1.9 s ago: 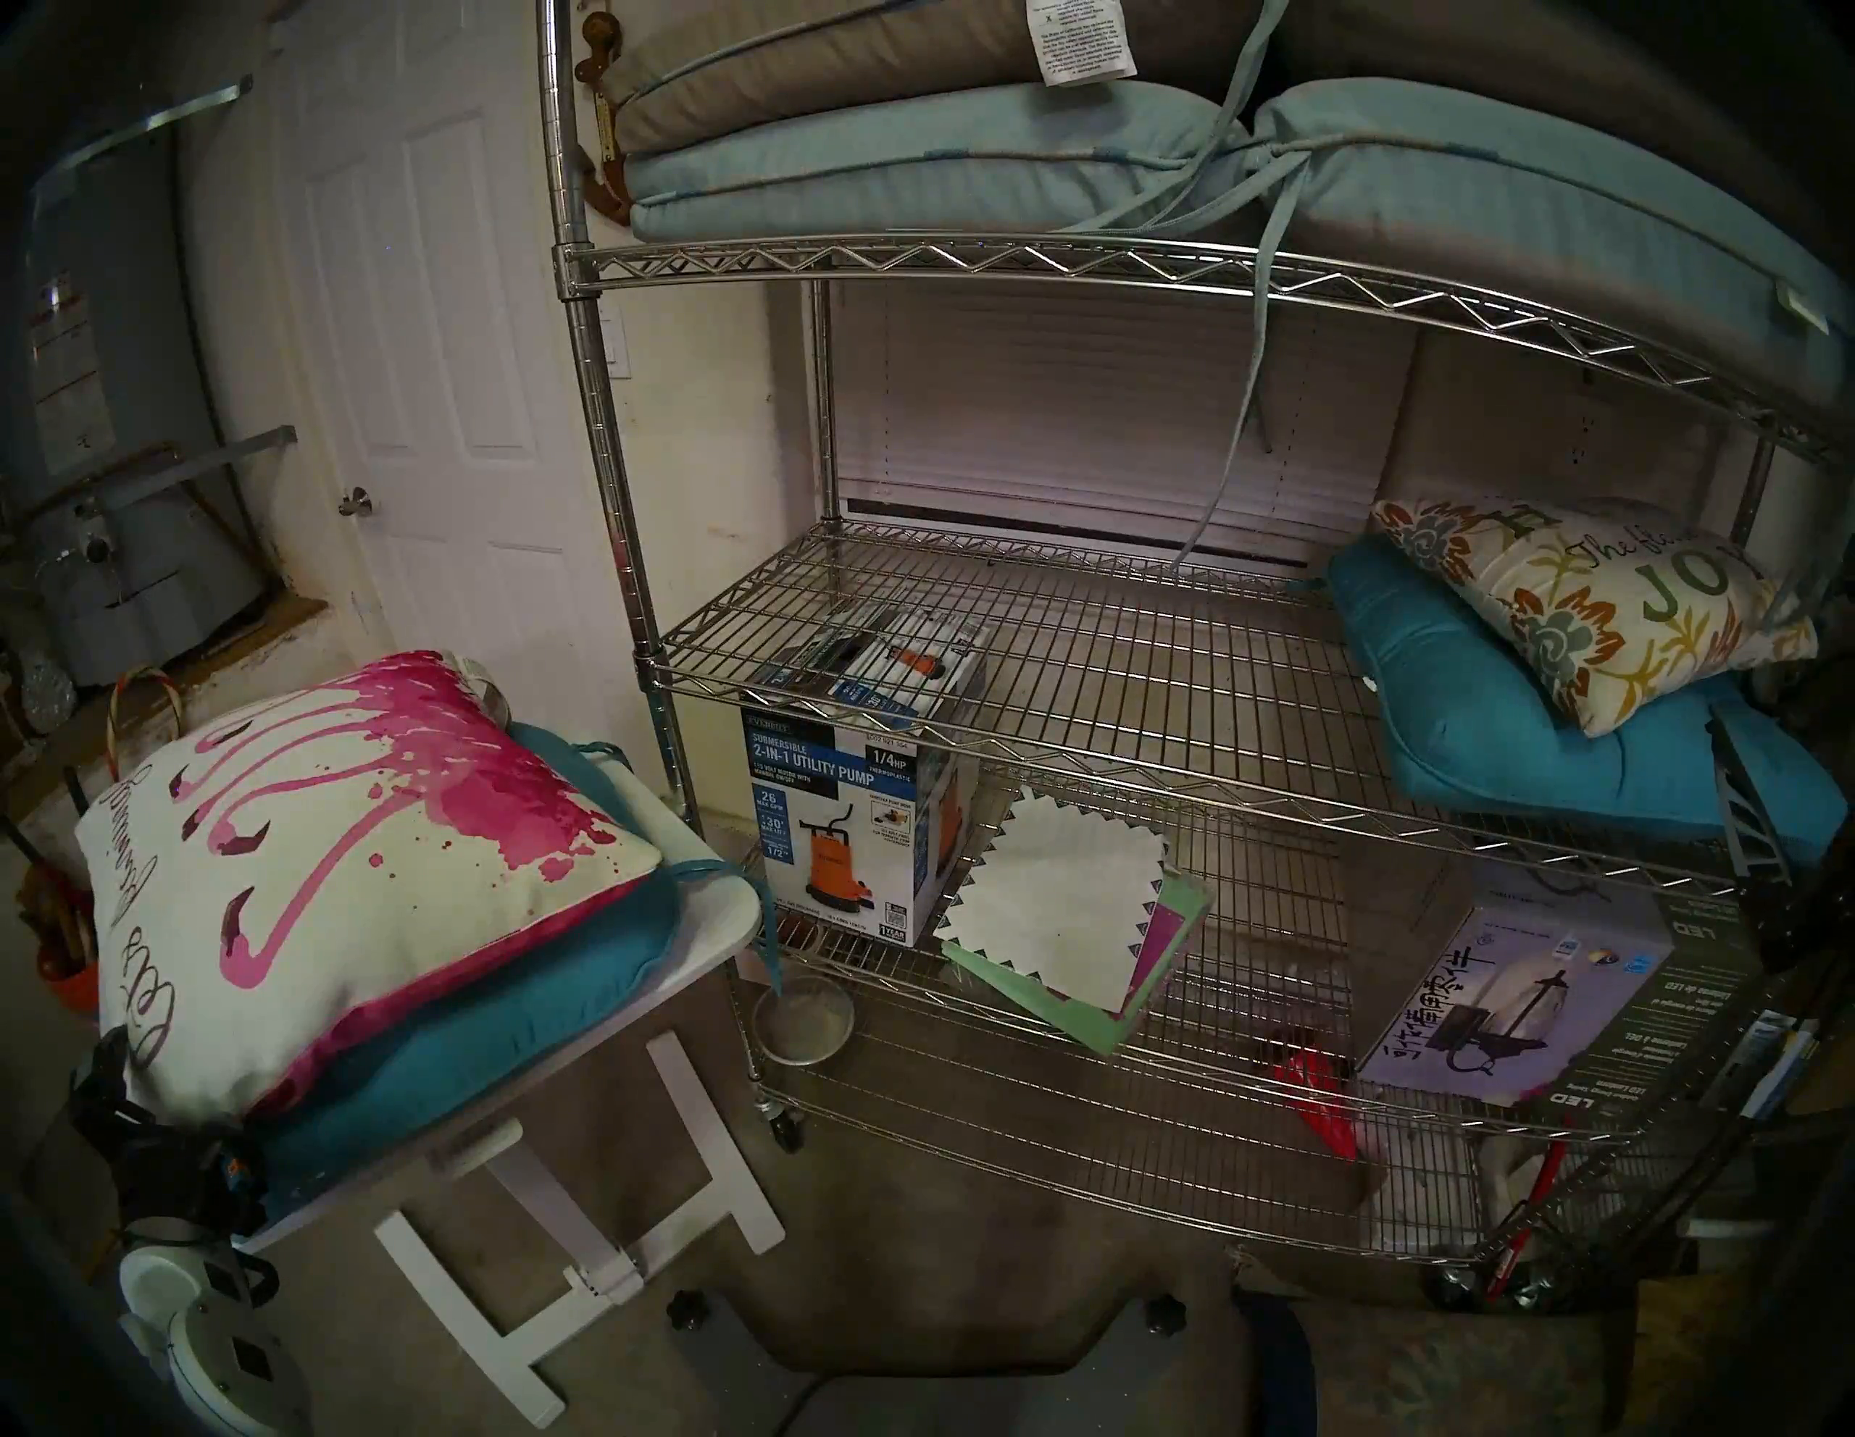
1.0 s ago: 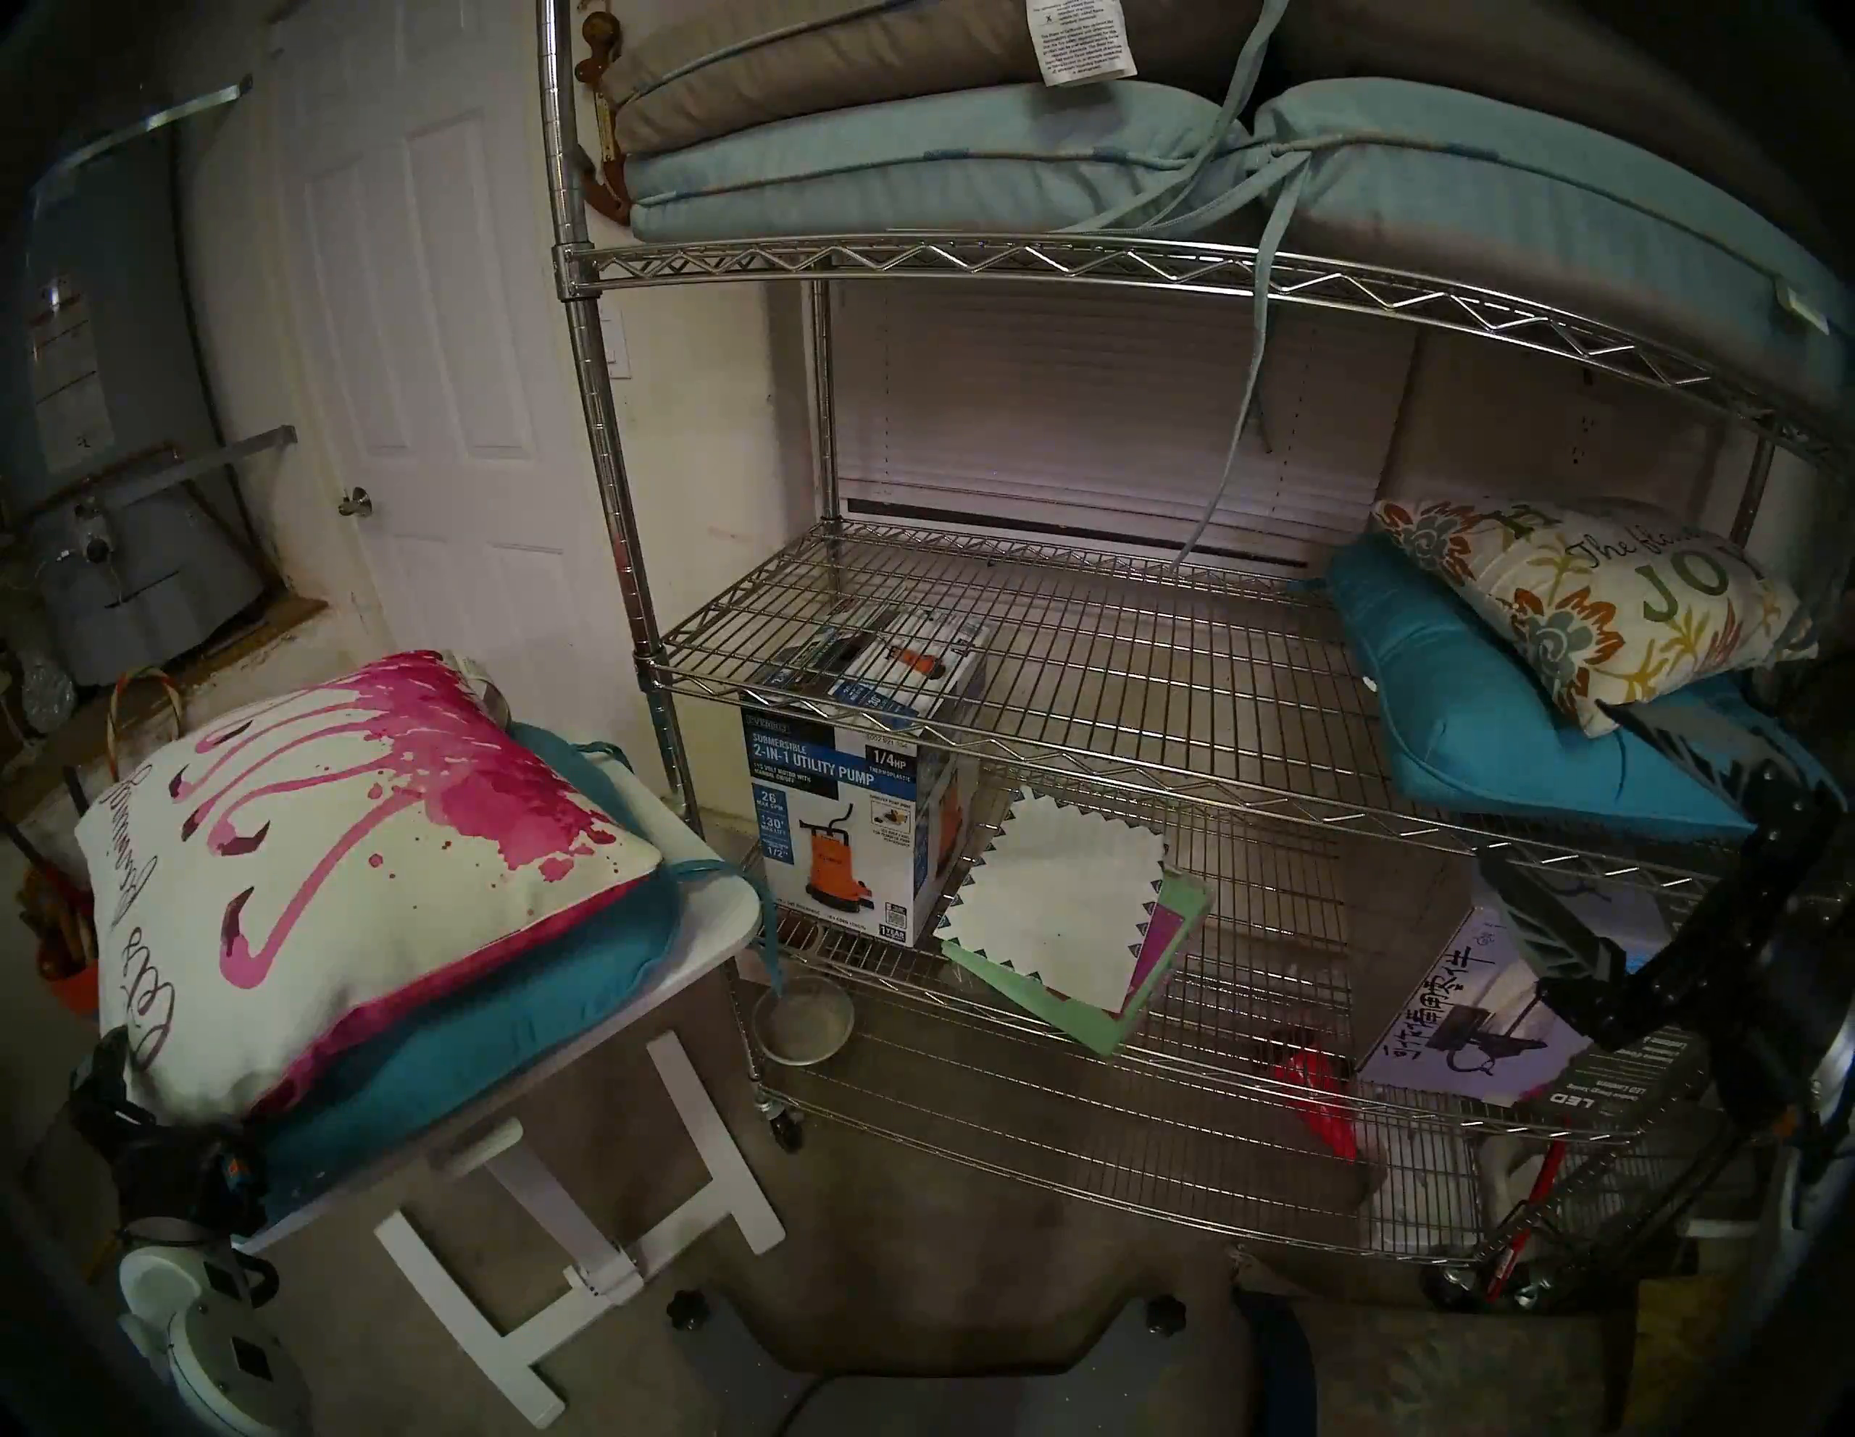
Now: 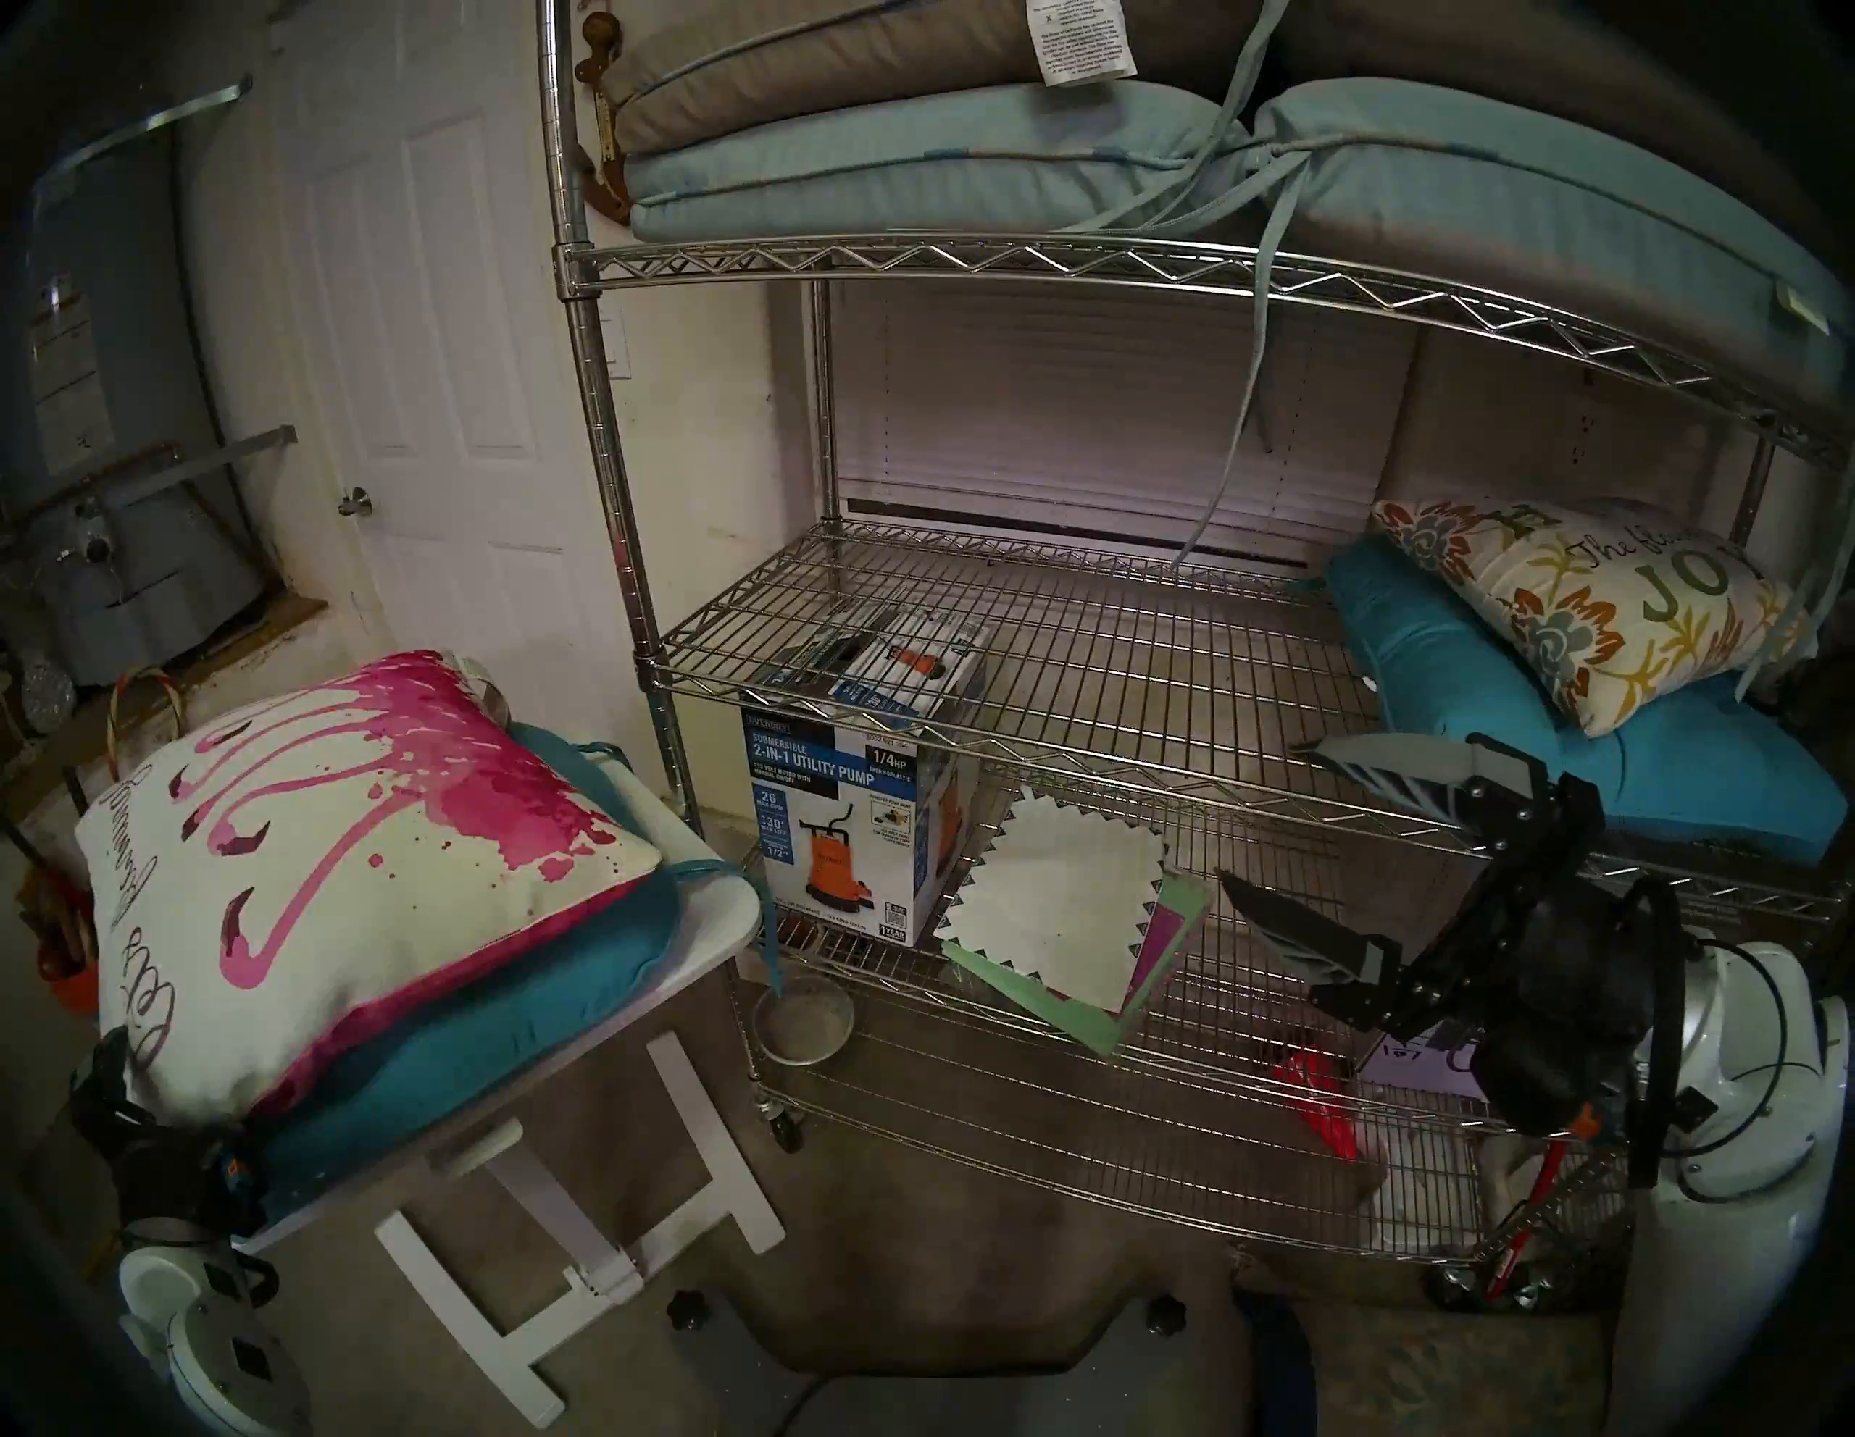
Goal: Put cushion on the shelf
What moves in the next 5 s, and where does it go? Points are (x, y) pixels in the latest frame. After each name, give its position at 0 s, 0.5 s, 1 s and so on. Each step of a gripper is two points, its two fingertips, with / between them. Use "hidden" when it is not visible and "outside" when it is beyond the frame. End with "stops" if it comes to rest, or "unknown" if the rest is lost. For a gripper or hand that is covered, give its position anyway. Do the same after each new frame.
right gripper: (1290, 750)/(1217, 872) (1133, 791)/(1093, 904) (968, 852)/(956, 956) (867, 857)/(891, 963) (842, 858)/(867, 960) (748, 892)/(780, 982) (653, 929)/(694, 1002) (598, 933)/(641, 991) (547, 912)/(592, 958) (518, 879)/(561, 920) (518, 843)/(557, 882)

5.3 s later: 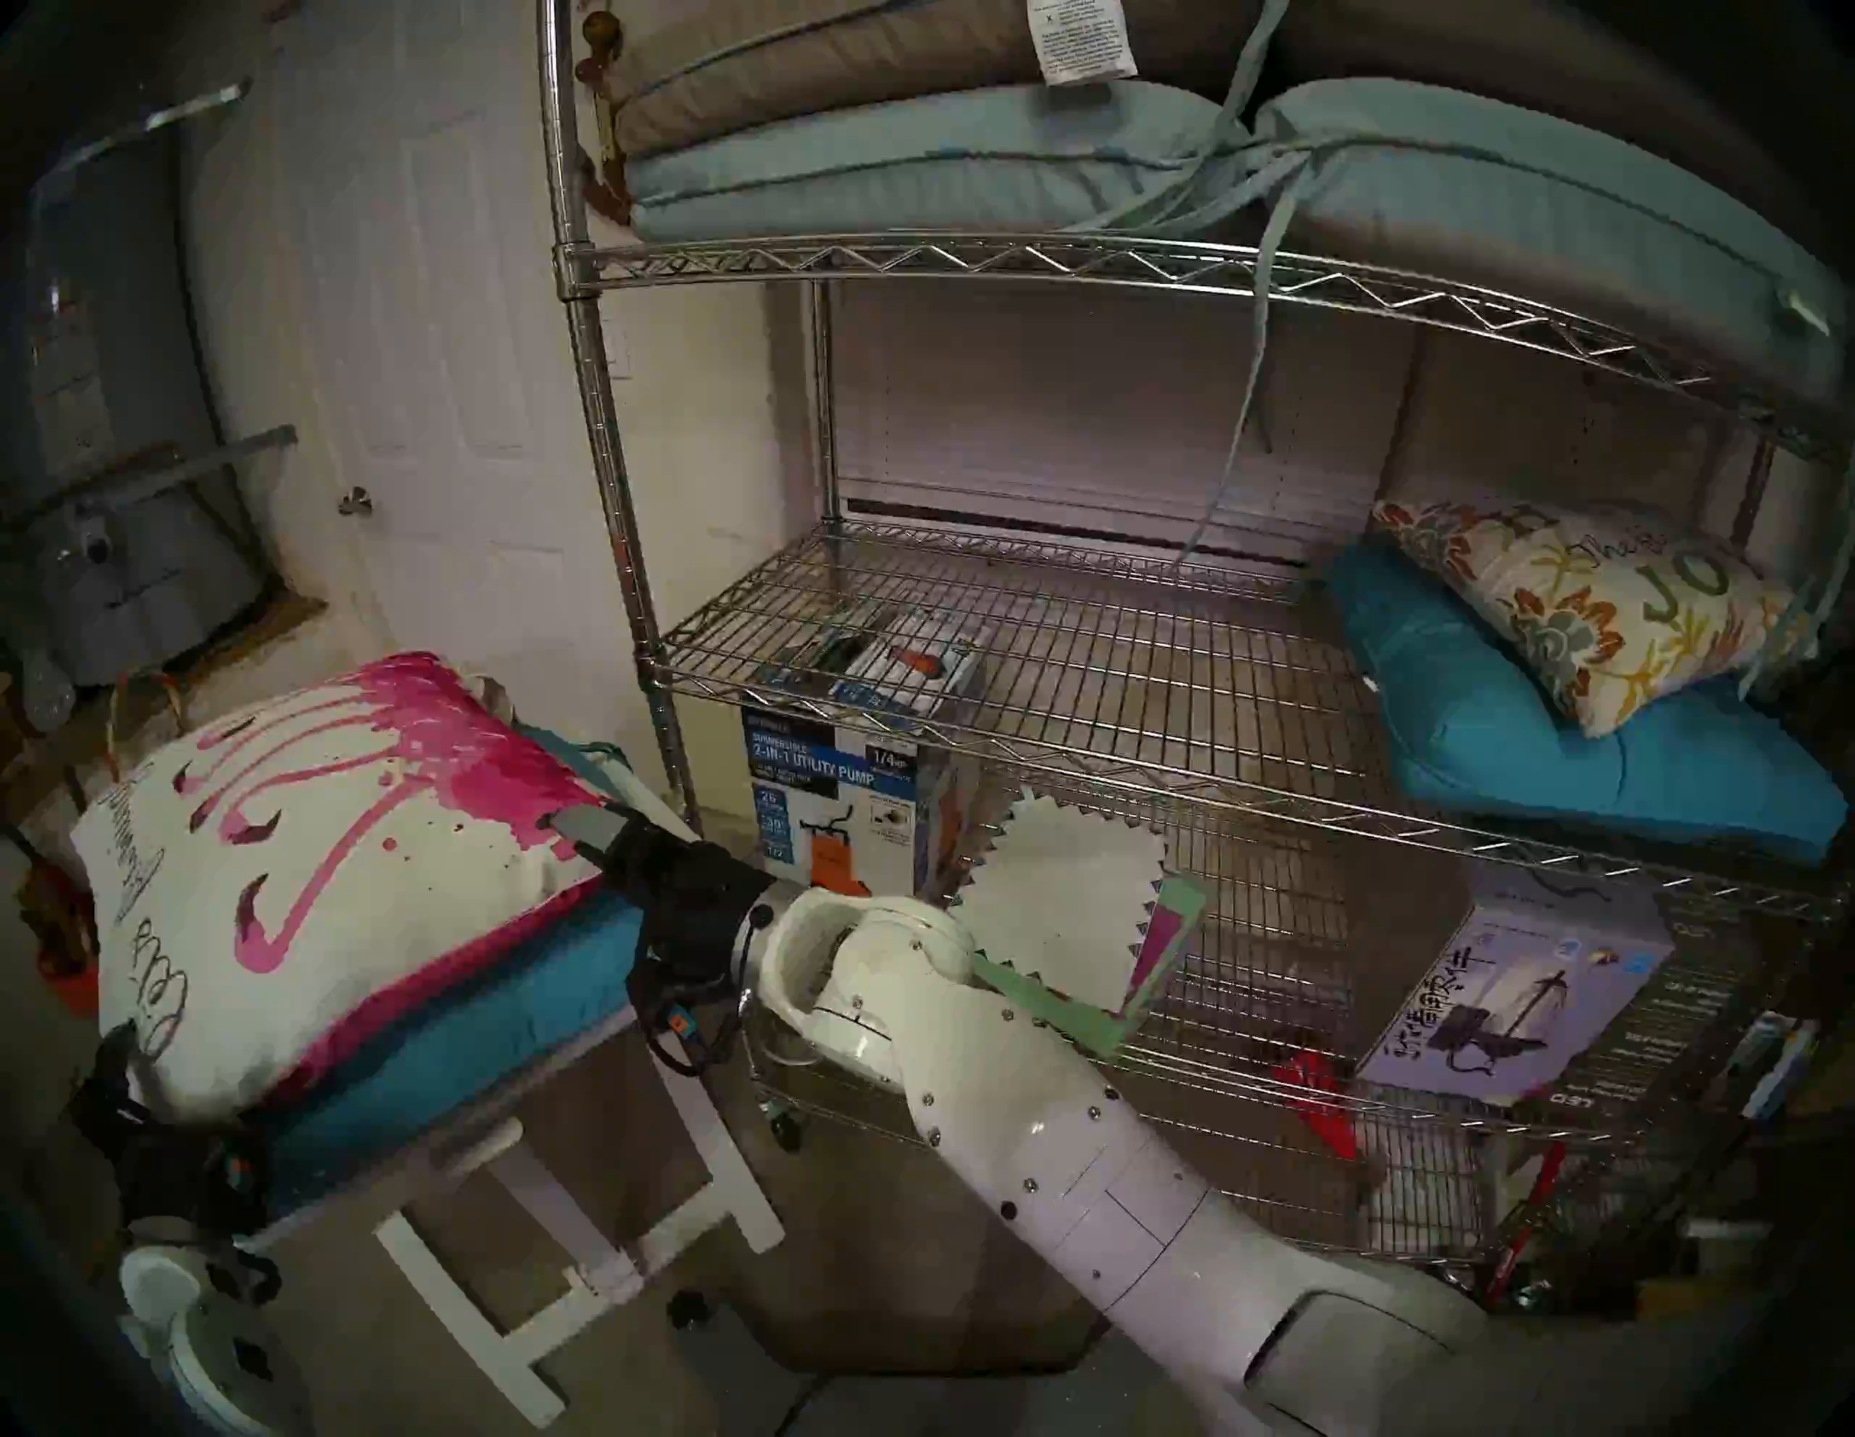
white cushion with pink flamingo print: (345, 860) (351, 860) (351, 860) (351, 860) (351, 863) (343, 861) (330, 859) (344, 857) (398, 846) (444, 829) (478, 815)
left gripper: (130, 1020)/(148, 1049) (130, 1023)/(148, 1049) (130, 1023)/(148, 1049) (130, 1023)/(148, 1049) (130, 1023)/(148, 1049) (125, 1024)/(144, 1050) (137, 1039)/(155, 1062) (177, 1056)/(191, 1074) (220, 1035)/(234, 1056) (253, 1010)/(265, 1034) (270, 1002)/(281, 1026)
right gripper: (539, 820)/(574, 858) (580, 829)/(609, 863) (558, 826)/(589, 861) (533, 830)/(565, 865) (521, 843)/(552, 876) (503, 826)/(533, 858) (489, 818)/(521, 849) (517, 829)/(551, 862) (574, 819)/(605, 855) (597, 801)/(628, 843) (606, 789)/(638, 836)

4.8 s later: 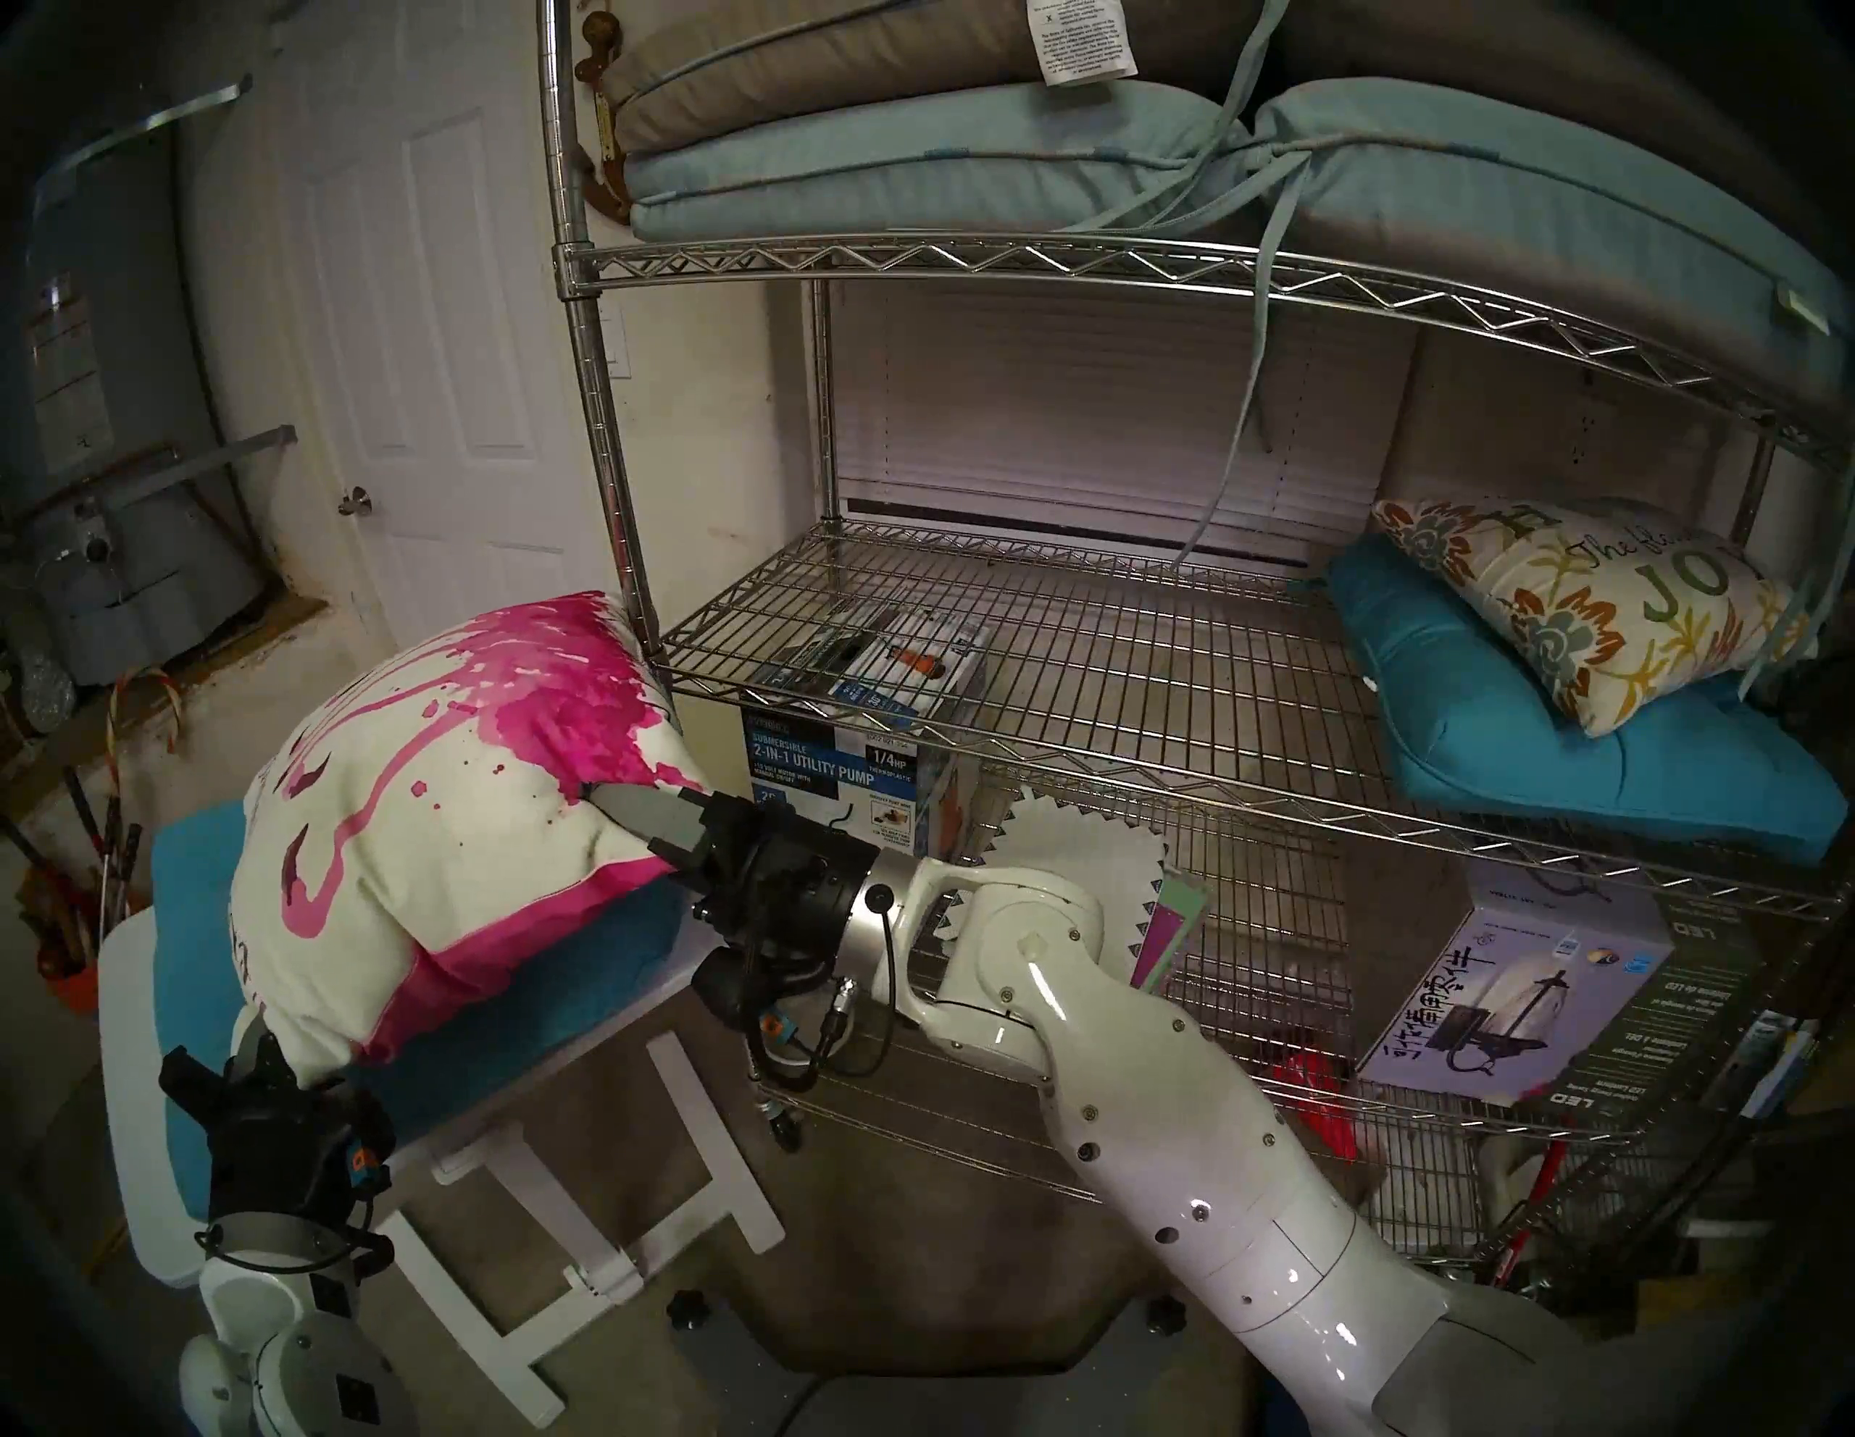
white cushion with pink flamingo print: (467, 817) (497, 819) (533, 843) (584, 858) (680, 819) (776, 781) (858, 729) (903, 680) (908, 647) (900, 641) (882, 648)
left gripper: (264, 1005)/(275, 1028) (278, 1007)/(289, 1029) (290, 1038)/(302, 1055) (320, 1044)/(332, 1059) (398, 990)/(410, 1009) (476, 937)/(488, 959) (525, 833)/(538, 860) (547, 713)/(560, 746) (558, 620)/(570, 656) (571, 588)/(581, 624) (585, 603)/(592, 635)
right gripper: (583, 791)/(617, 837) (634, 796)/(663, 841) (658, 838)/(685, 881) (693, 877)/(721, 916) (810, 817)/(832, 859) (927, 757)/(944, 802) (1046, 697)/(1055, 745) (1130, 658)/(1131, 708) (1157, 652)/(1155, 703) (1118, 672)/(1116, 720) (1039, 704)/(1044, 747)

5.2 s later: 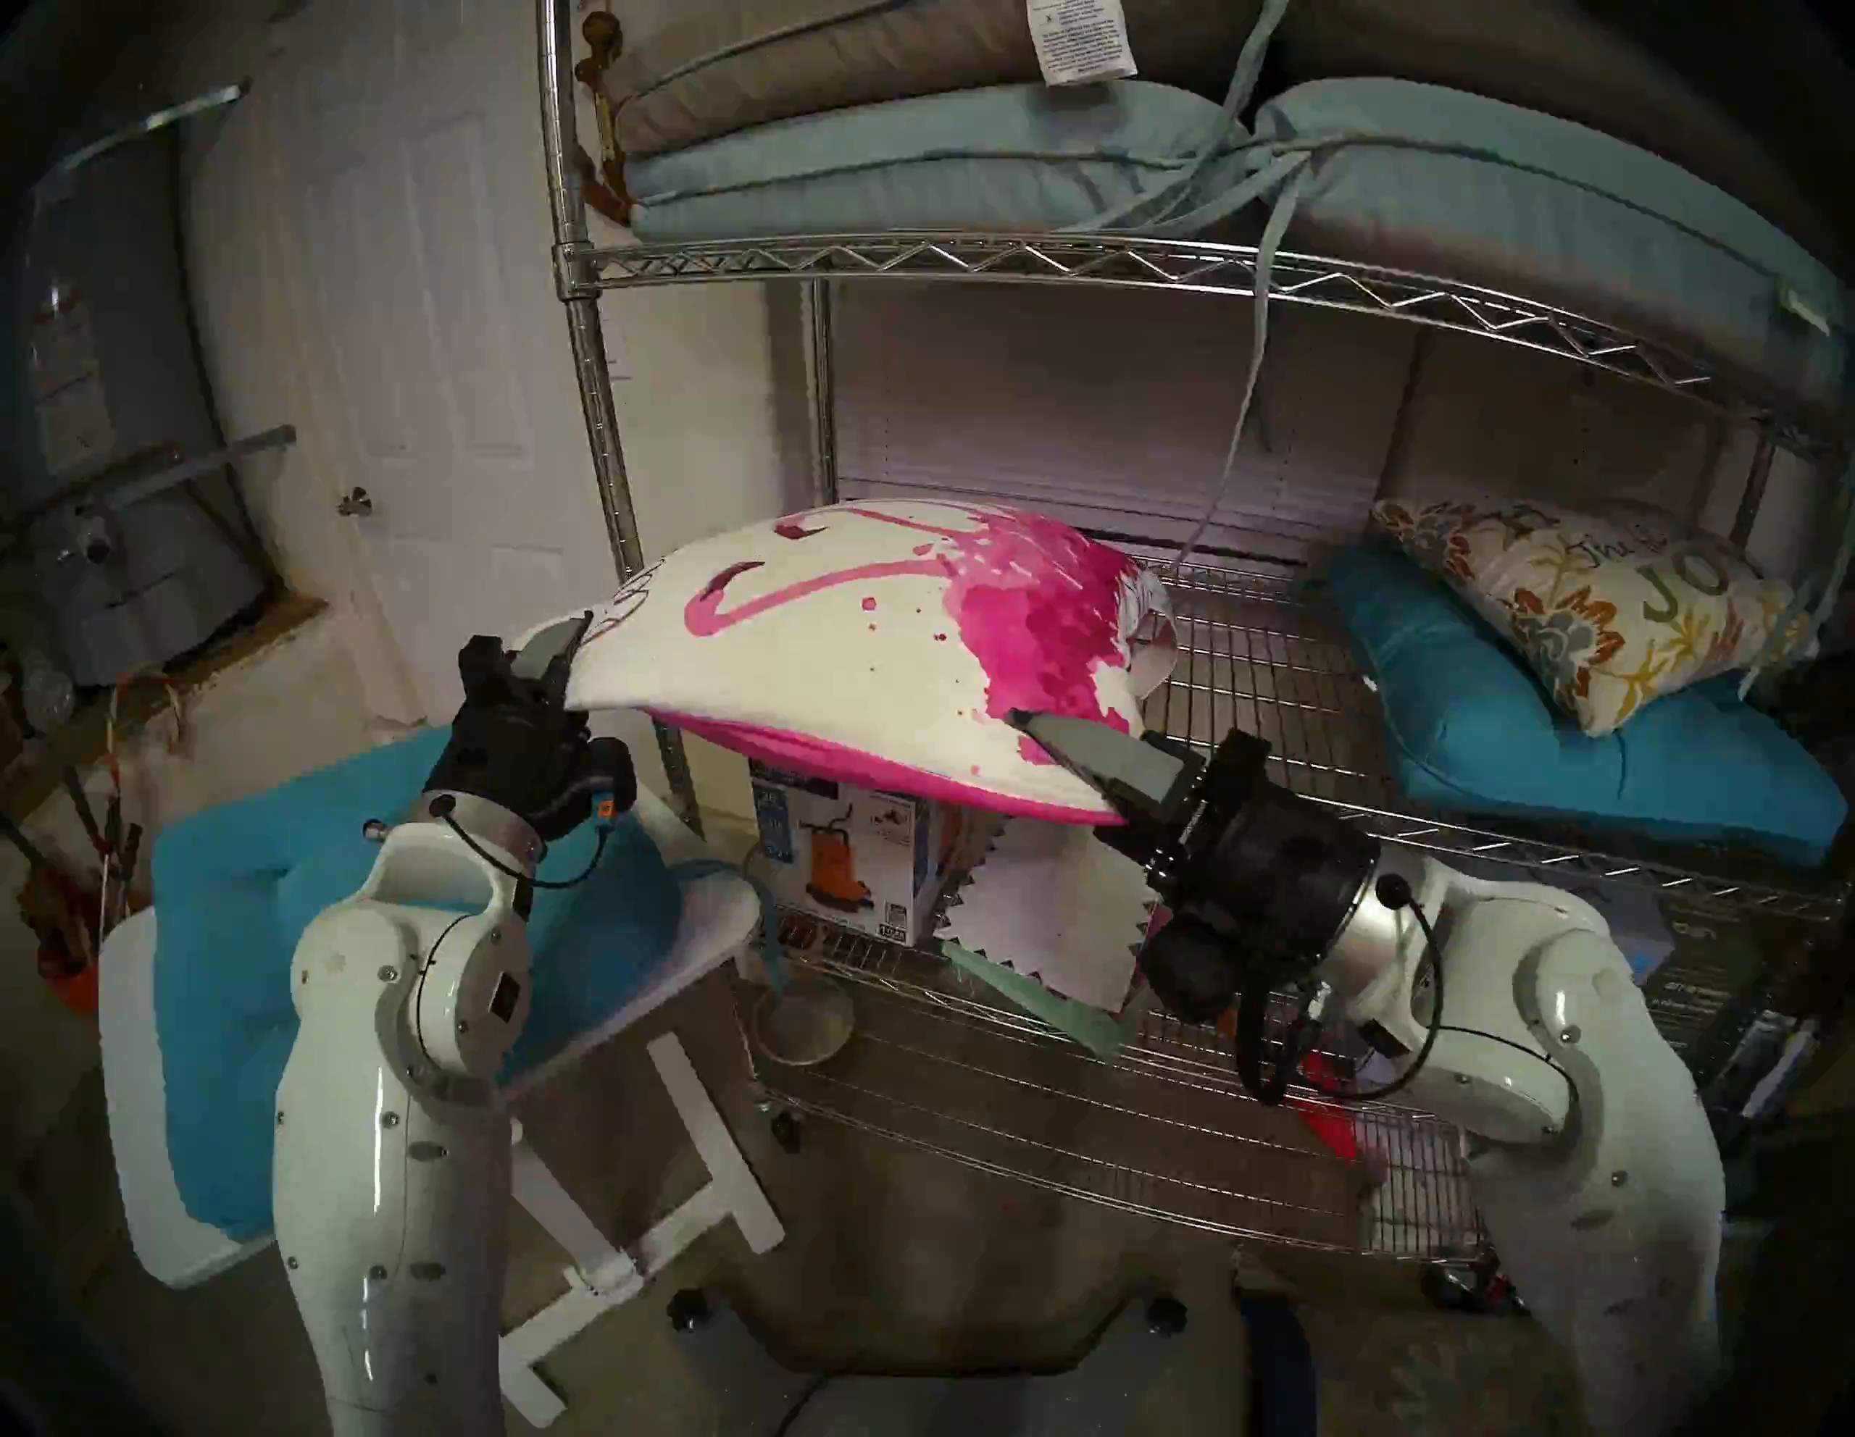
white cushion with pink flamingo print: (875, 649) (896, 620) (925, 599) (959, 587) (998, 580) (1005, 571) (1007, 565) (1009, 559) (997, 553) stops
left gripper: (591, 611)/(597, 640) (626, 614)/(629, 643) (682, 598)/(683, 627) (733, 586)/(733, 614) (780, 577)/(780, 603) (791, 570)/(791, 596) (797, 567)/(797, 593) (803, 565)/(803, 591) (725, 524)/(733, 608) (716, 530)/(728, 611) (723, 550)/(732, 633)
right gripper: (1009, 716)/(1017, 756) (1003, 681)/(1012, 721) (1042, 650)/(1047, 690) (1078, 638)/(1080, 678) (1111, 640)/(1111, 678) (1114, 629)/(1114, 666) (1119, 620)/(1119, 657) (1125, 614)/(1125, 652) (1168, 574)/(1171, 663) (1194, 553)/(1191, 640) (1201, 553)/(1194, 633)

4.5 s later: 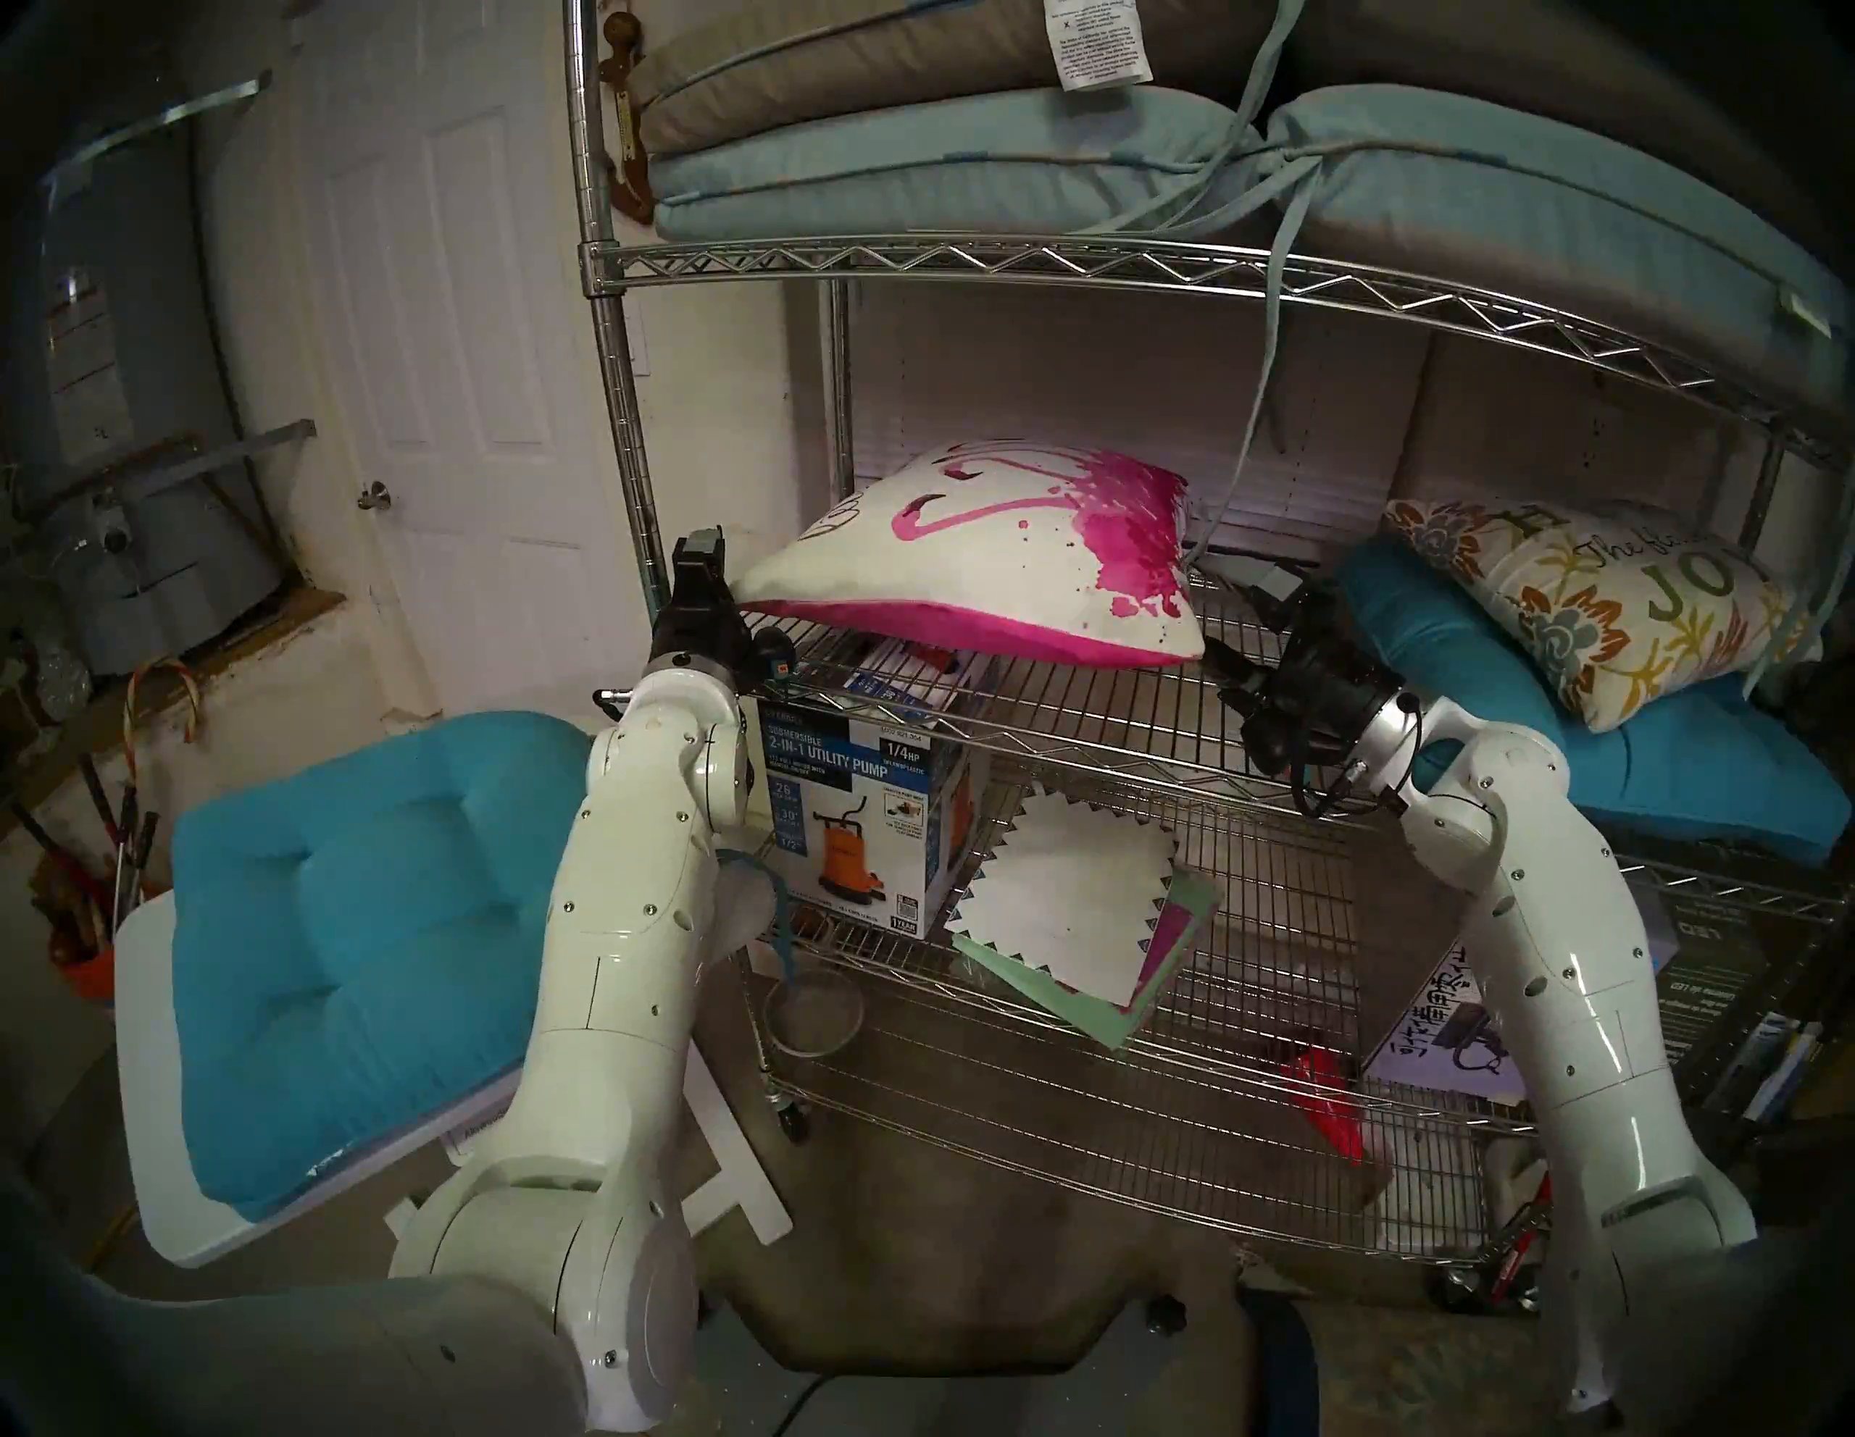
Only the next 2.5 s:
left gripper: (716, 530)/(728, 611) (723, 550)/(732, 633) (713, 537)/(722, 626) (695, 543)/(705, 636) (675, 555)/(688, 653) (664, 562)/(678, 663)
right gripper: (1194, 553)/(1191, 640) (1201, 553)/(1194, 633) (1214, 546)/(1199, 620) (1267, 535)/(1234, 617) (1328, 523)/(1276, 617) (1365, 516)/(1301, 617)

